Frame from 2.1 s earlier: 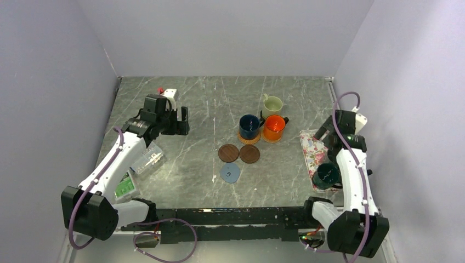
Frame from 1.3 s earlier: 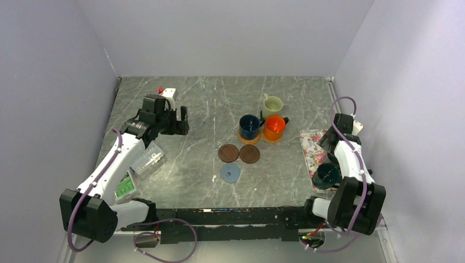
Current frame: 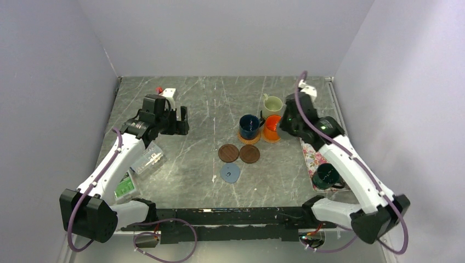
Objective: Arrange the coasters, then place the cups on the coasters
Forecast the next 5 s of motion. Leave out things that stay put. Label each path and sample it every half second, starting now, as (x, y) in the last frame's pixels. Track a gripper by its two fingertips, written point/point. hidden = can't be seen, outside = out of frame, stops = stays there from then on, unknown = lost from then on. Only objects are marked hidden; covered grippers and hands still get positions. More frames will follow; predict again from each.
grey mug: (293, 126) (268, 140) (257, 147) (252, 148) stops
robot's right gripper: (282, 121)/(283, 121) (254, 136)/(256, 136) (247, 140)/(248, 141) (243, 142)/(244, 142) (242, 144)/(243, 144) (242, 145)/(243, 145) (242, 144)/(243, 144) (242, 144)/(243, 144) (241, 144)/(244, 144) (237, 139)/(246, 141) (244, 121)/(262, 124)

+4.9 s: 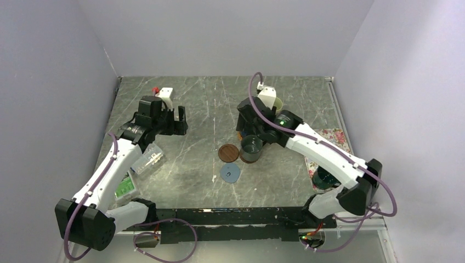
dark green mug: (325, 176) (325, 176) (325, 176) (324, 174) (322, 171) (295, 154) (261, 136) (230, 122) (224, 132) (225, 139) (227, 142)
robot's right gripper: (241, 123)/(259, 126) (293, 129)/(312, 142) (323, 150)/(334, 170) (317, 160)/(323, 173) (316, 159)/(318, 162) (318, 152)/(319, 154) (284, 113)/(285, 113) (221, 120)/(222, 119) (214, 132)/(216, 132) (215, 139)/(217, 138) (218, 142)/(219, 141)

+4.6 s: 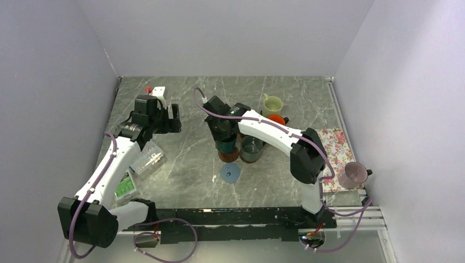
robot's right gripper: (216, 141)/(217, 140) (218, 142)/(219, 141) (219, 144)/(220, 143) (219, 144)/(221, 144) (219, 145)/(220, 145) (218, 146)/(220, 146) (218, 147)/(219, 147) (218, 148)/(219, 147) (218, 150)/(223, 148) (217, 142)/(230, 138) (267, 125)/(284, 125)

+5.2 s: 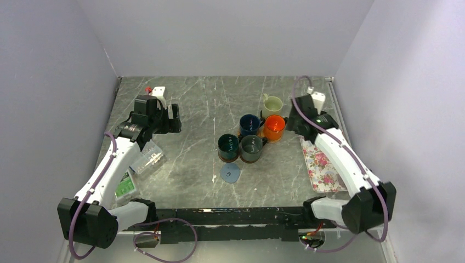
mauve mug: hidden (354, 175) hidden hidden (312, 132) (263, 143) (235, 158) (231, 167) stops
robot's right gripper: (294, 126)/(311, 131) (335, 147)/(347, 162) (338, 154)/(346, 165) (337, 158)/(338, 159) (306, 127)/(308, 127) (248, 126)/(250, 126) (224, 153)/(226, 153) (221, 164)/(223, 164) stops

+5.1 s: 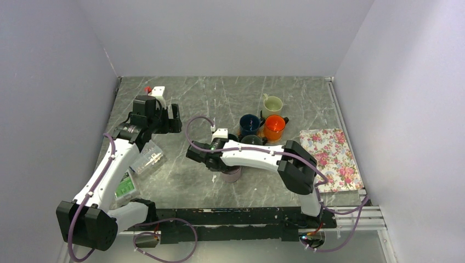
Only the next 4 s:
robot's right gripper: (220, 165)/(222, 165) (221, 165)/(223, 165) (221, 165)/(223, 165) (221, 165)/(223, 165) (222, 165)/(224, 165) (221, 165)/(224, 165) (218, 164)/(227, 164) (216, 153)/(239, 150) (261, 119)/(281, 121)

